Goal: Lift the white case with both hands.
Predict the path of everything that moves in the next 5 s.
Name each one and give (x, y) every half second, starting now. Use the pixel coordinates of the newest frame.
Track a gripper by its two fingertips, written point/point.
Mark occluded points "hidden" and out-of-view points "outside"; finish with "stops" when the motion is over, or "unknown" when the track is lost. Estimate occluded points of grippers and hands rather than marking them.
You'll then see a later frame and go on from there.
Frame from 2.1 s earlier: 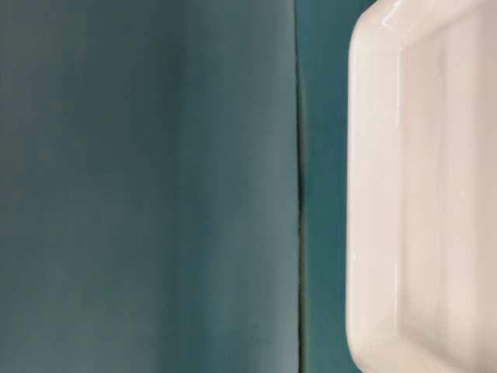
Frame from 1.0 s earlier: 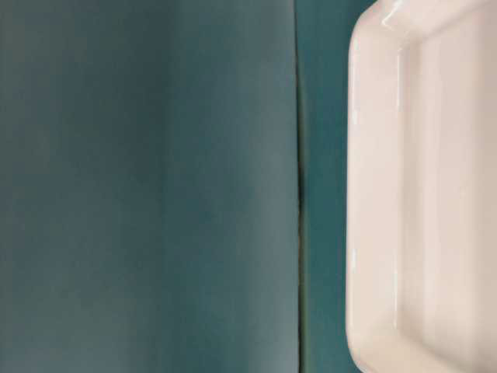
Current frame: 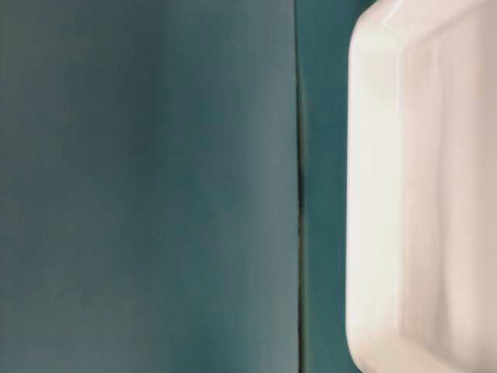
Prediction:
white plastic case: (426, 186) (426, 186) (426, 186) (426, 186) (426, 186) (426, 186) (394, 187) (354, 188) (314, 188) (264, 186) (156, 185)
right gripper: outside outside outside (387, 19)/(392, 0) (399, 22)/(404, 0) (430, 14)/(433, 0) (394, 10)/(397, 0) (341, 7)/(344, 0) (297, 4)/(300, 0) outside outside

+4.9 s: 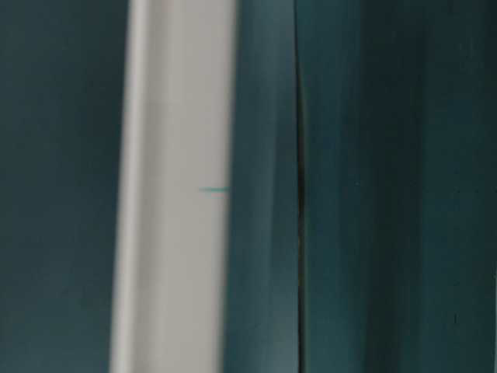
white plastic case: (175, 185) (67, 185) (41, 180) (22, 182) (88, 183) (155, 185) (222, 186) (341, 186) (380, 185) (406, 186) (423, 186)
left gripper: outside outside outside outside outside outside outside (300, 371)/(298, 371) (348, 371)/(342, 371) (387, 371)/(376, 371) (412, 371)/(397, 371)
right gripper: outside outside outside outside outside outside outside (322, 2)/(324, 0) (365, 2)/(364, 0) (405, 2)/(401, 0) (431, 2)/(423, 0)

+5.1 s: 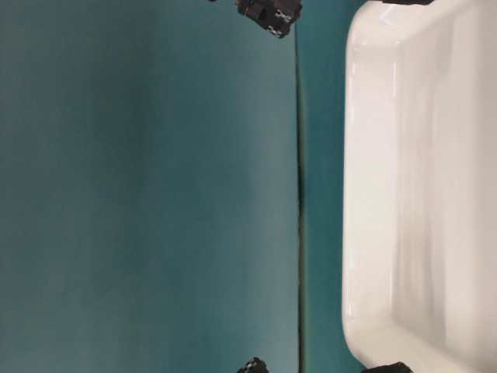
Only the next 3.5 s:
left gripper: (412, 371)/(396, 371) (399, 366)/(383, 371) (366, 355)/(354, 371) (228, 360)/(217, 371) outside outside outside outside
right gripper: (433, 2)/(423, 0) (426, 4)/(415, 0) (408, 10)/(396, 0) outside outside outside outside outside

